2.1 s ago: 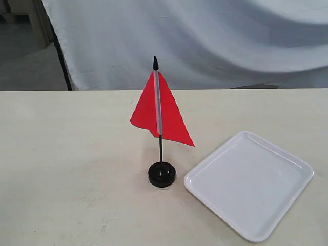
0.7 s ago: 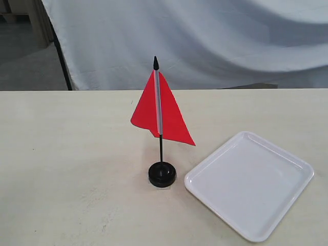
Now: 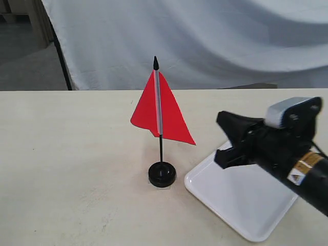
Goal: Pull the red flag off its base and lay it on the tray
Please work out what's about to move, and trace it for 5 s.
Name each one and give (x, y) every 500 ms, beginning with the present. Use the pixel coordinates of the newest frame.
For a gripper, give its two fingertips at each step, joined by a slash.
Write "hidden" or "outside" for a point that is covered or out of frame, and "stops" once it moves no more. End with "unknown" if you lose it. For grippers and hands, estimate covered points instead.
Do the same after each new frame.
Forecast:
red flag on a pole: (160, 112) (160, 112) (159, 112) (158, 112) (196, 75) (247, 66) (294, 133) (271, 154) (255, 161) stops
robot's right gripper: (215, 119)/(215, 119) (190, 145)/(190, 145) (167, 150)/(195, 136) (139, 150)/(159, 137) (141, 128)/(141, 127) (246, 92)/(247, 92) (253, 164)/(254, 165) (238, 176)/(239, 177) (223, 166)/(243, 189) (241, 122)/(246, 123) (309, 161)/(310, 161)

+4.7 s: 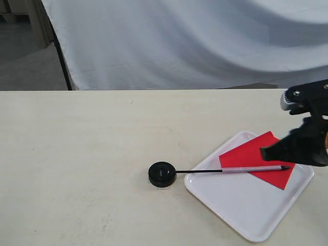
robot's right gripper: (295, 142)/(296, 142) outside outside outside outside outside outside outside outside stops

